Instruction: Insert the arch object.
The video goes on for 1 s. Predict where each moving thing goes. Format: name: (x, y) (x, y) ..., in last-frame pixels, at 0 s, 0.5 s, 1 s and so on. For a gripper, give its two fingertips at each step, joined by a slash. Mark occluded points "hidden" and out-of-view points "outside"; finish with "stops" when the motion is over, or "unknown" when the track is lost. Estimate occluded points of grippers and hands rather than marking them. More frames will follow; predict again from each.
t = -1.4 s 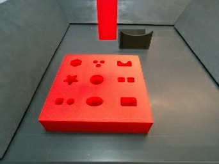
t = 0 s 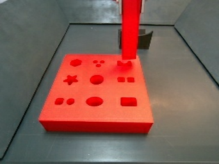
red arch peg: (130, 28) (123, 38) (118, 48)
red block with shaped holes: (98, 95) (96, 95) (90, 98)
robot gripper: (120, 14)/(142, 13) (114, 27)/(134, 26) (109, 40)/(129, 40)

